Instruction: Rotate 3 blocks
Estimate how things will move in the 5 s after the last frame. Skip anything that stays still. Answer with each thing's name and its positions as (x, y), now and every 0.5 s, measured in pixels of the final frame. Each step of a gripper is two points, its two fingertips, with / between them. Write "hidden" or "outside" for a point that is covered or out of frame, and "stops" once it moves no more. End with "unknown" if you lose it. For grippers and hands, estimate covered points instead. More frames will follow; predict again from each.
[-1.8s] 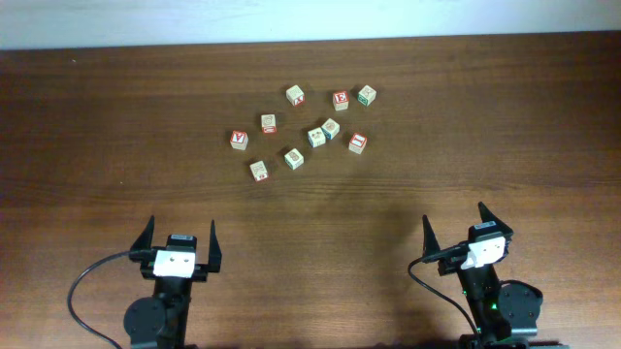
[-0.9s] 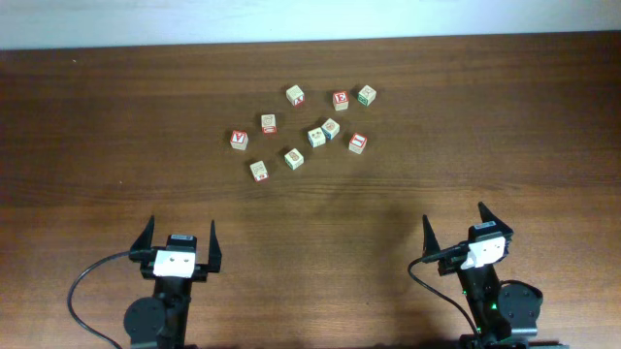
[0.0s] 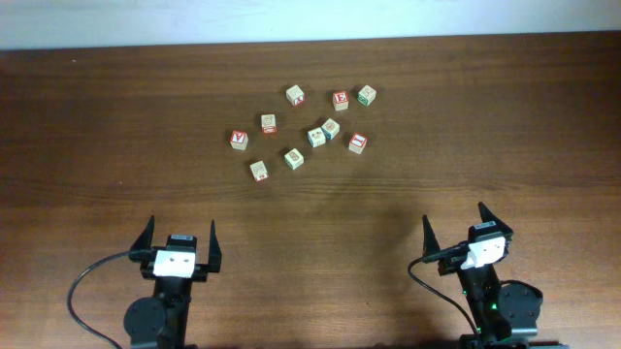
wooden picture block: (259, 171) (259, 171) (259, 171) (259, 171) (259, 171) (259, 171) (259, 171) (259, 171) (260, 173) (274, 184) (290, 205)
robot's left gripper: (155, 219)/(209, 223) (155, 219)/(209, 223) (155, 219)/(209, 223) (155, 219)/(209, 223) (150, 216)/(206, 219) (124, 162)/(187, 169) (184, 117)/(229, 127) (245, 168)/(266, 160) (255, 172)/(269, 167) (254, 163)/(264, 163) (289, 214)/(304, 215)
robot's right gripper: (425, 217)/(475, 204) (425, 217)/(475, 204) (425, 217)/(475, 204) (425, 217)/(475, 203) (426, 216)/(477, 201) (442, 171)/(499, 153) (415, 119)/(459, 111) (405, 131)/(443, 131) stops

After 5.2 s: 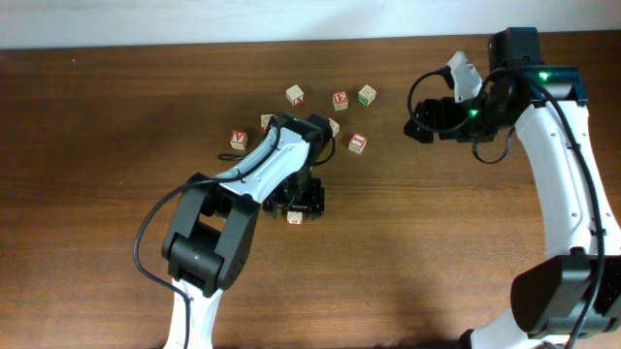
red letter V block: (239, 140) (239, 140) (239, 141) (240, 147) (240, 145) (249, 125) (305, 186) (317, 210) stops
wooden block with red side: (269, 123) (269, 123) (269, 123) (269, 123) (269, 123) (269, 123) (269, 123) (269, 123) (269, 123) (269, 140) (269, 168)
robot's left gripper: (278, 215)/(312, 218) (199, 100)/(243, 103) (230, 135)/(257, 140) (233, 147)/(250, 150) (236, 143)/(248, 146) (230, 120)/(241, 121) (315, 196)/(327, 199) (306, 209)/(330, 213) (247, 92)/(284, 87) (264, 120)/(282, 119) (257, 113)/(266, 113)

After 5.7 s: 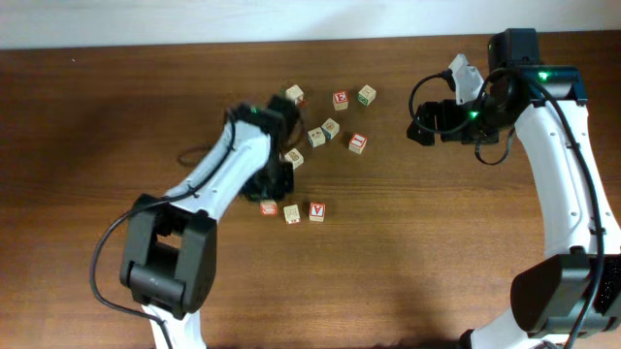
wooden picture block: (292, 214) (302, 214) (310, 215) (307, 215) (297, 213) (290, 211) stops
red letter V block: (317, 211) (319, 212) (327, 213) (324, 214) (311, 215) (305, 211) stops
wooden block with red side: (269, 207) (282, 211) (282, 211) (282, 211) (281, 211) (276, 211) stops
robot's left gripper: (263, 198)/(273, 198) (274, 209)/(298, 207) (227, 143)/(261, 136) (207, 136)/(228, 130) (207, 137)/(228, 131) (207, 129)/(227, 124) (203, 126)/(229, 118) (203, 126)/(229, 118) (230, 173)/(230, 173) (258, 205)/(258, 205) (263, 208)/(263, 208)
robot's right gripper: (409, 134)/(451, 133) (409, 134)/(451, 133) (385, 160)/(395, 160) (341, 207)/(342, 207) (317, 215)/(318, 215) (294, 202)/(297, 201) (303, 195)/(305, 195) (299, 196)/(305, 194) (329, 183)/(333, 183) (321, 203)/(321, 203) (317, 214)/(317, 215)

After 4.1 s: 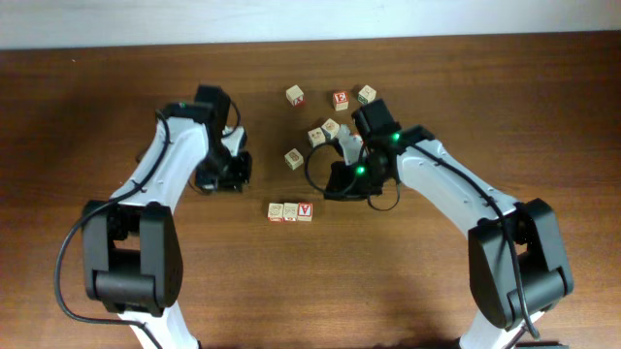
red letter V block: (305, 211) (305, 211) (305, 211) (307, 212) (308, 212) (308, 212) (308, 213) (306, 212) (320, 210) (337, 217) (322, 217)
robot's left gripper: (241, 189)/(241, 189) (259, 209)/(259, 209) (263, 210)/(263, 210) (268, 207)/(268, 207) (271, 209)/(271, 209) (271, 209)/(271, 209) (272, 208)/(272, 208) (271, 207)/(271, 207) (270, 207)/(270, 207) (274, 207)/(274, 207) (275, 206)/(275, 206)
robot's right gripper: (324, 195)/(327, 194) (323, 207)/(323, 208) (315, 214)/(315, 214) (315, 213)/(315, 213) (315, 213)/(315, 213) (319, 209)/(319, 209) (317, 212)/(317, 212) (314, 214)/(314, 215) (309, 204)/(309, 204) (329, 205)/(329, 205) (337, 218)/(338, 218)

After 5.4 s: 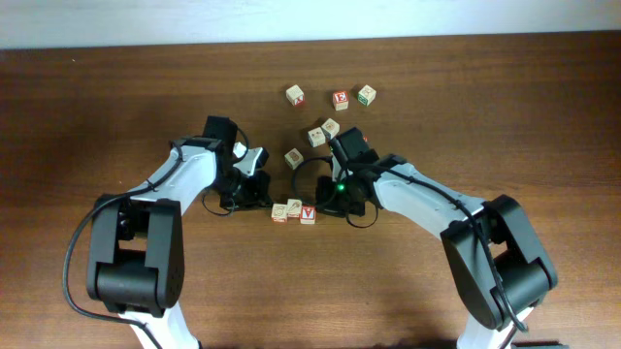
robot's left gripper: (272, 205)/(272, 205) (269, 185)/(269, 185) (260, 182)/(260, 182) (260, 183)/(260, 183) (260, 182)/(260, 182) (264, 198)/(264, 198) (269, 207)/(269, 207) (270, 209)/(270, 209) (273, 200)/(273, 200) (273, 202)/(273, 202) (278, 200)/(278, 200)
robot's right gripper: (315, 207)/(315, 207) (307, 172)/(307, 172) (295, 194)/(295, 194) (293, 199)/(294, 199) (319, 164)/(319, 164) (331, 208)/(331, 208) (321, 213)/(321, 213) (313, 203)/(313, 203) (316, 206)/(316, 206) (324, 206)/(324, 206) (332, 201)/(332, 201)

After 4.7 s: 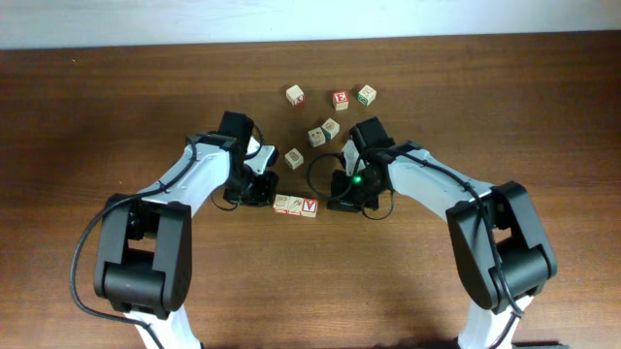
robot's left gripper: (271, 202)/(271, 202) (279, 200)/(279, 200) (278, 199)/(278, 199) (283, 201)/(283, 201) (283, 201)/(283, 201) (280, 201)/(280, 201) (276, 200)/(276, 200) (273, 200)/(273, 200) (271, 201)/(271, 201) (278, 205)/(278, 205) (292, 208)/(292, 208)
robot's right gripper: (327, 204)/(327, 204) (333, 204)/(333, 204) (331, 205)/(331, 205) (329, 208)/(329, 208) (326, 215)/(326, 215) (323, 210)/(323, 210) (316, 210)/(316, 210) (310, 206)/(310, 206) (306, 204)/(306, 204) (300, 198)/(300, 198) (302, 207)/(302, 207)

